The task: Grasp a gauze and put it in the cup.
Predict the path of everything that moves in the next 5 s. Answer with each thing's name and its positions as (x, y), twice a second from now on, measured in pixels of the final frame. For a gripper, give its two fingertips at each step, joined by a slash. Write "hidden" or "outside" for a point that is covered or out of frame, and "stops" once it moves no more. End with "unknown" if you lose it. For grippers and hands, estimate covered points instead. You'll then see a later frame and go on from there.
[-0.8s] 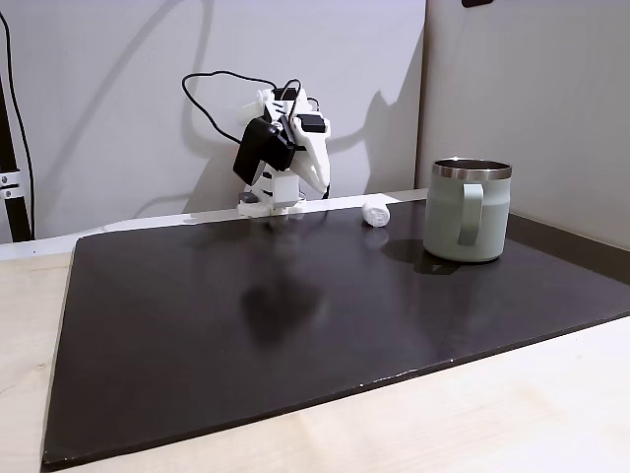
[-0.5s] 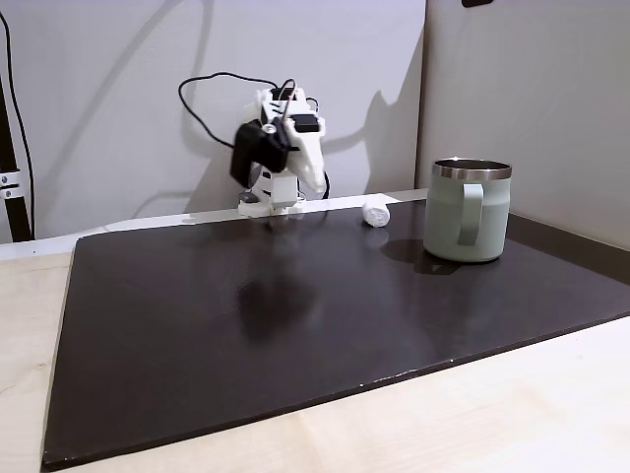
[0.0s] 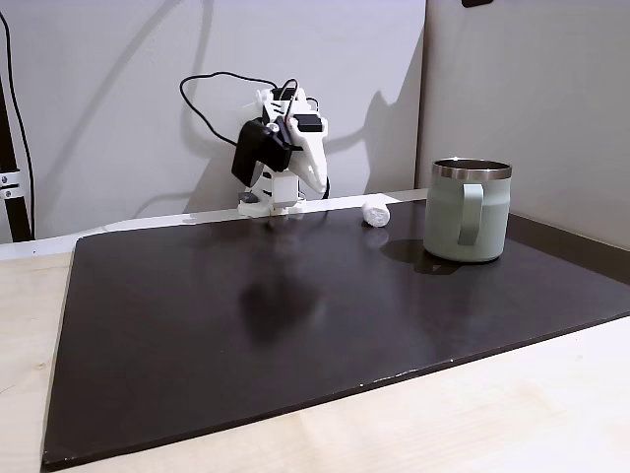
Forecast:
white gauze roll: (375, 214) (375, 214) (375, 214) (375, 214) (375, 214) (375, 214) (370, 214) (365, 201) (378, 135) (384, 105) (426, 121)
white robot gripper: (321, 192)/(326, 187) (320, 167)/(326, 161) (345, 136)/(362, 126) (342, 155)/(381, 153) (347, 179)/(384, 178) (352, 204)/(387, 203) (353, 215)/(382, 215) (355, 204)/(377, 204) (369, 144)/(390, 141) (377, 117)/(400, 112) (419, 135)/(444, 131)

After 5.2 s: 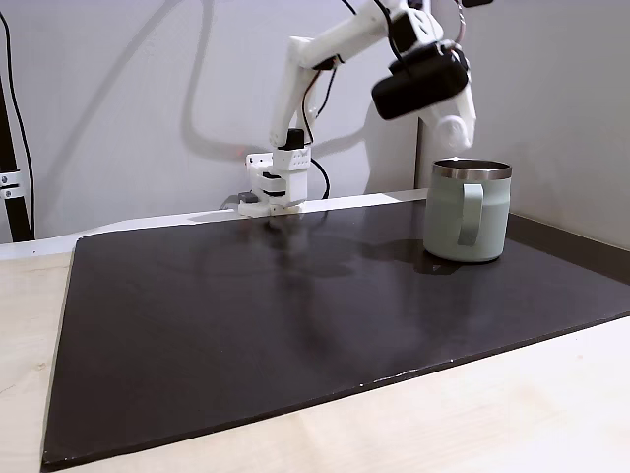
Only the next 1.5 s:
white gauze roll: (451, 133) (471, 136) (468, 132) hidden
white robot gripper: (444, 147)/(470, 144) (462, 147)/(486, 146) (460, 144)/(490, 139) (464, 146)/(518, 122)

